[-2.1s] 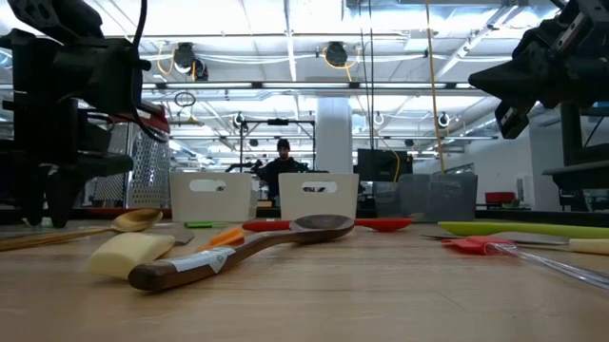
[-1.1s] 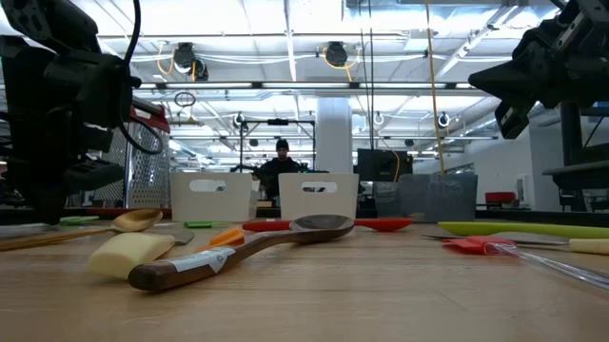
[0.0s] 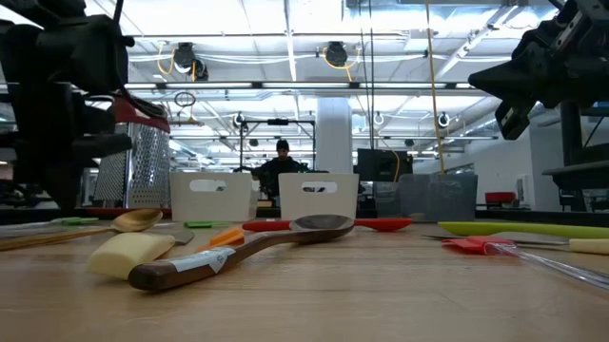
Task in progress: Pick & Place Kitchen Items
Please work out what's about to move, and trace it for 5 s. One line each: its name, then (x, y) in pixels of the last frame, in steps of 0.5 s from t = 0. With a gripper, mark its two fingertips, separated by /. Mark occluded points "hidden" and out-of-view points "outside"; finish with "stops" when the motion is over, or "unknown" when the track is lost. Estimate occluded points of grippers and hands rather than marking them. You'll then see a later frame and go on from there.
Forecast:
robot's left gripper: (63, 208)/(64, 208) (45, 217)/(45, 217) (34, 219)/(34, 220) (90, 220)/(92, 220) (110, 214)/(130, 212) (86, 158)/(113, 163) (65, 178)/(95, 184) (66, 192)/(97, 197) (56, 208)/(91, 212) (55, 222)/(91, 224) (43, 228)/(80, 231)

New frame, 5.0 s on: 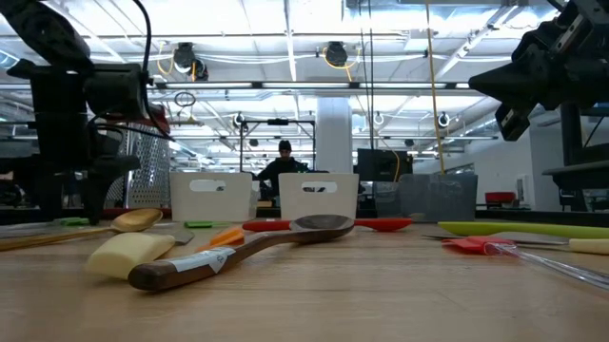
robot's left gripper: (43, 228)/(80, 231) (46, 227)/(80, 230) (57, 228)/(72, 229) (58, 227)/(72, 228) (58, 227)/(72, 228) (63, 220)/(76, 220) (70, 220)/(76, 219) (77, 220)/(78, 220) (65, 221)/(76, 221) (60, 218)/(90, 214) (64, 229)/(95, 226)

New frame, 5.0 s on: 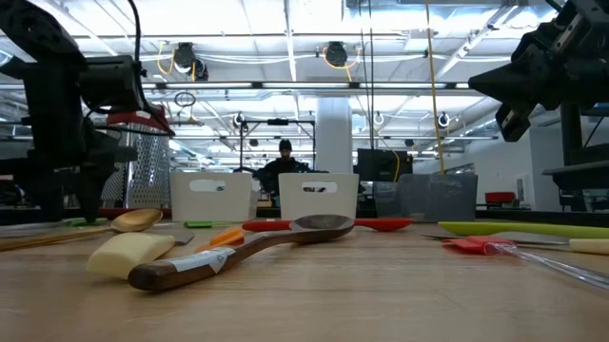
robot's left gripper: (64, 230)/(94, 227) (65, 234)/(92, 232) (79, 234)/(89, 234) (81, 231)/(90, 231) (86, 221)/(94, 221) (88, 221)/(93, 220) (92, 221)/(92, 221) (98, 213)/(98, 213) (47, 224)/(47, 224) (71, 193)/(72, 193) (57, 202)/(68, 201)

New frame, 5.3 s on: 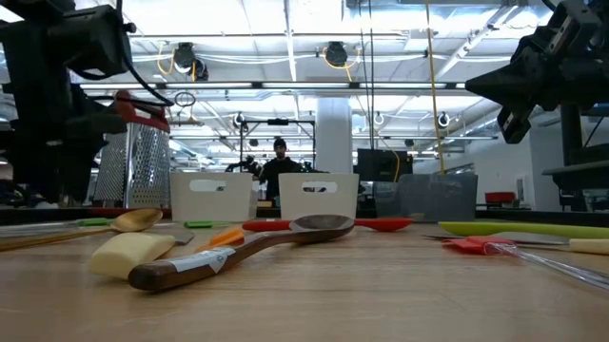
metal tongs with green tips: (49, 227) (51, 227) (53, 227) (54, 227) (55, 227) (56, 227) (58, 225) (61, 222) (63, 220) (61, 222) (55, 227)
robot's left gripper: (51, 204)/(78, 202) (51, 231)/(71, 237) (68, 239)/(76, 241) (76, 237)/(77, 237) (78, 234)/(78, 234) (77, 231)/(78, 231) (84, 222)/(85, 222) (80, 220)/(80, 220) (71, 219)/(71, 219) (65, 219)/(69, 220) (60, 231)/(67, 233)

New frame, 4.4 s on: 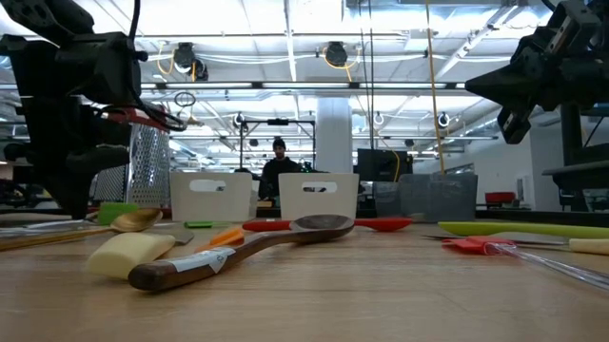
robot's left gripper: (67, 219)/(69, 220) (63, 227)/(69, 229) (57, 231)/(67, 234) (71, 233)/(71, 233) (91, 225)/(91, 226) (91, 224)/(91, 224) (90, 207)/(90, 207) (119, 188)/(132, 186) (102, 208)/(135, 206) (99, 215)/(134, 215) (90, 226)/(126, 229)

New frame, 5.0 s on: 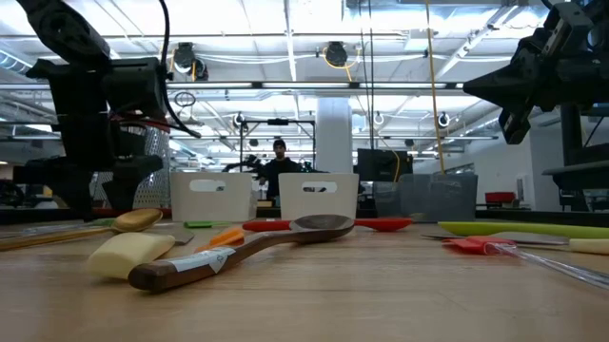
metal tongs with green tips: (72, 227) (72, 227) (70, 223) (67, 221) (61, 218) (53, 196) hidden hidden hidden hidden hidden
robot's left gripper: (90, 226)/(126, 229) (92, 227)/(127, 229) (87, 234)/(112, 236) (99, 235)/(107, 235) (102, 235)/(104, 235) (81, 212)/(83, 212) (145, 102)/(146, 100) outside outside outside outside
robot's right gripper: (465, 91)/(465, 91) (465, 91)/(465, 91) (465, 91)/(465, 91) (465, 91)/(465, 91) (465, 91)/(465, 91) (465, 91)/(465, 91) (465, 90)/(465, 90) (465, 91)/(465, 91) (466, 63)/(466, 63) (463, 29)/(460, 36) (430, 5)/(421, 28)

